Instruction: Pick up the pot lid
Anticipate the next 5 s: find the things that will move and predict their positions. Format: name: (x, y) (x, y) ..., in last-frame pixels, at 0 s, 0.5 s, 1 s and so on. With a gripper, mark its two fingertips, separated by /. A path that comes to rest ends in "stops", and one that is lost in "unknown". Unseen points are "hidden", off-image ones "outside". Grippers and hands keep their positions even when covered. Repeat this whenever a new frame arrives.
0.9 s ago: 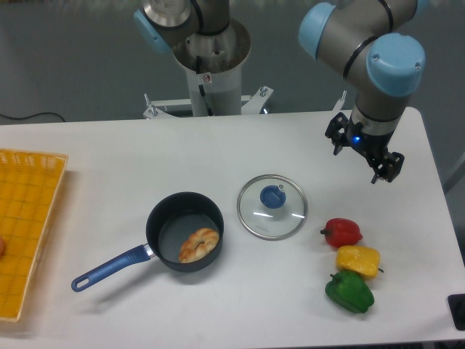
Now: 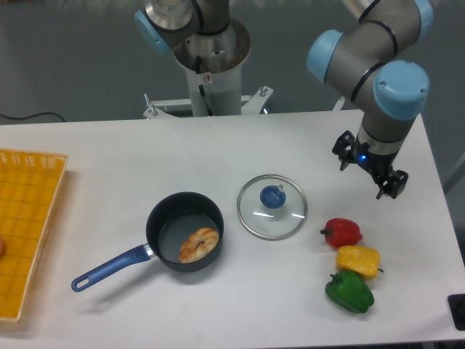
gripper: (378, 194)/(344, 169) (363, 198)/(326, 181) (343, 200)/(308, 181) (308, 207)/(283, 179) (301, 201)/(276, 176) (296, 206)/(269, 182) (293, 205)/(265, 183) (291, 207)/(263, 186) (290, 208)/(262, 187) (289, 211)/(261, 190) (287, 213)/(260, 192)

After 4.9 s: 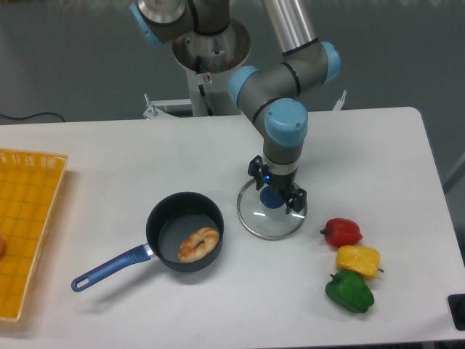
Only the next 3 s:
glass pot lid with blue knob: (272, 207) (272, 207) (273, 208) (275, 209) (277, 209) (281, 206) (284, 202)
gripper: (288, 213)/(260, 192) (286, 212)/(261, 194) (282, 211)/(263, 197) (280, 211)/(264, 198) (285, 212)/(269, 200) (289, 207)/(273, 195) (293, 202)/(276, 190)

